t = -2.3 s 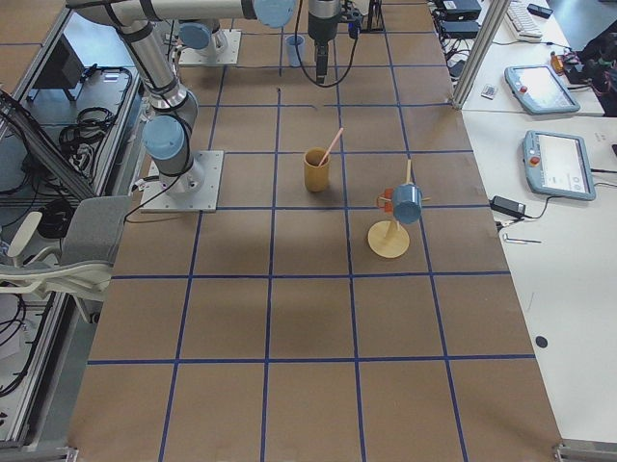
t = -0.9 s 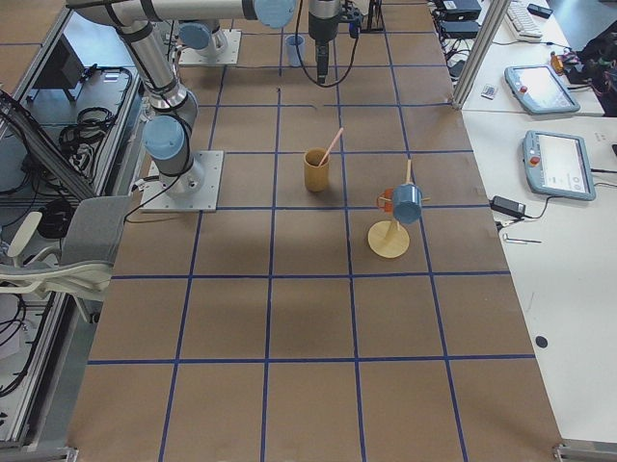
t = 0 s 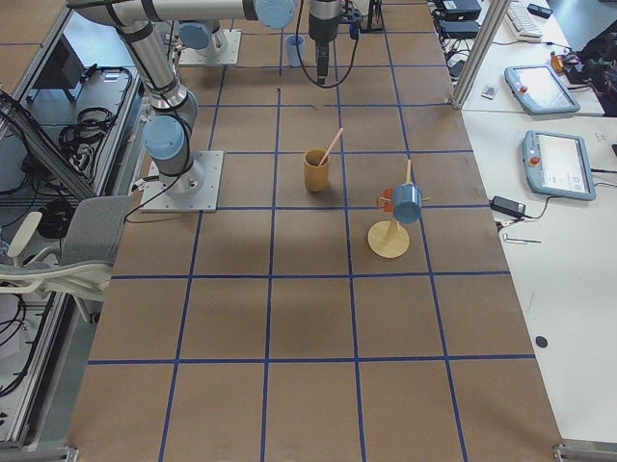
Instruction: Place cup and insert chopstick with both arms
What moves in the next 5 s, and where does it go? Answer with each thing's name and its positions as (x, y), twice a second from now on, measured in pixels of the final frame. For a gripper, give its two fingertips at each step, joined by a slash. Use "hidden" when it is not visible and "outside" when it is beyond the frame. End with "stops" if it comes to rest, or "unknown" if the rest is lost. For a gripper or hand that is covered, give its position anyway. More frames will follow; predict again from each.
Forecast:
pink chopstick: (327, 154) (327, 154) (327, 154) (327, 154) (327, 154) (326, 155) (325, 156) (327, 154) (333, 149) (338, 135) (342, 119)
robot's left gripper: outside outside outside outside outside/(308, 5) (302, 13)/(300, 25) (297, 26)/(295, 37) (293, 36)/(292, 42) (295, 39)/(295, 40) (299, 40)/(299, 40) (295, 64)/(295, 64)
robot's right gripper: (320, 63)/(321, 83) (321, 63)/(321, 83) (320, 65)/(321, 85) (330, 82)/(330, 102) (342, 110)/(347, 129) (335, 127)/(341, 143) (335, 132)/(339, 143) (341, 135)/(342, 138) (350, 127)/(351, 129) (361, 106)/(362, 108) (368, 80)/(368, 82)

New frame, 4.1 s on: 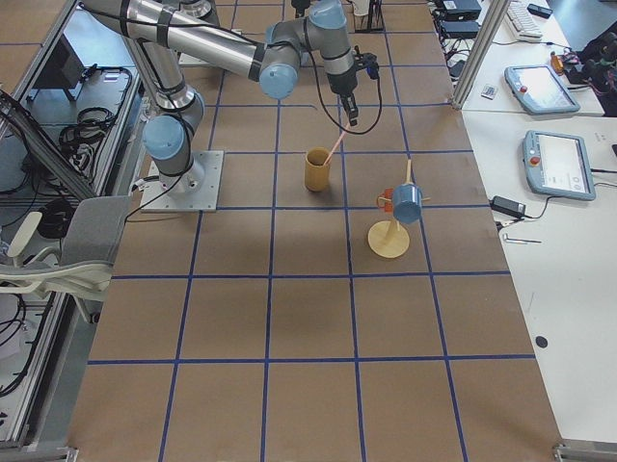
pink chopstick: (335, 147) (339, 131) (343, 114) (347, 99) (346, 95) (347, 78) (343, 65) (329, 59) (315, 54) (312, 59) (308, 64)
robot's left gripper: (298, 38)/(298, 38) (297, 46)/(297, 47) (295, 68)/(295, 69) (298, 75)/(299, 76) (299, 76)/(299, 78) (306, 55)/(307, 62) (318, 6)/(318, 15) outside stops
robot's right gripper: (354, 123)/(354, 124) (364, 97)/(365, 99) (368, 78)/(369, 80) (368, 73)/(368, 74) (367, 70)/(367, 72) (364, 58)/(364, 60) (361, 36)/(361, 38) (343, 26)/(343, 28) (331, 31)/(332, 33) (326, 33)/(326, 35) (323, 41)/(323, 43)

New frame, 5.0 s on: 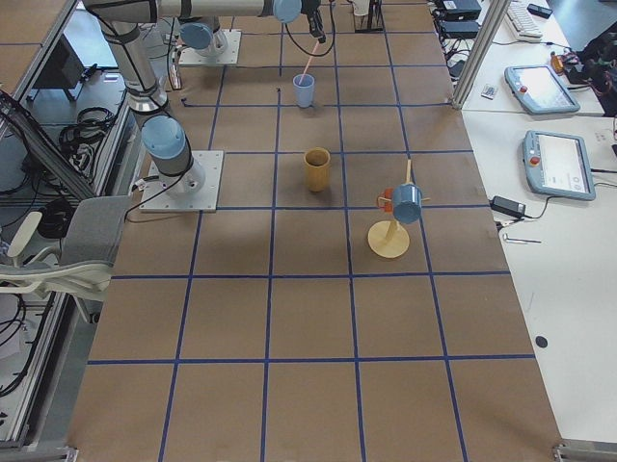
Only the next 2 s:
pink chopstick: (308, 64) (310, 69) (312, 74) stops
robot's right gripper: (323, 41)/(323, 43) (322, 41)/(322, 47) (328, 29)/(328, 46) (340, 44)/(338, 61) (333, 62)/(331, 80)

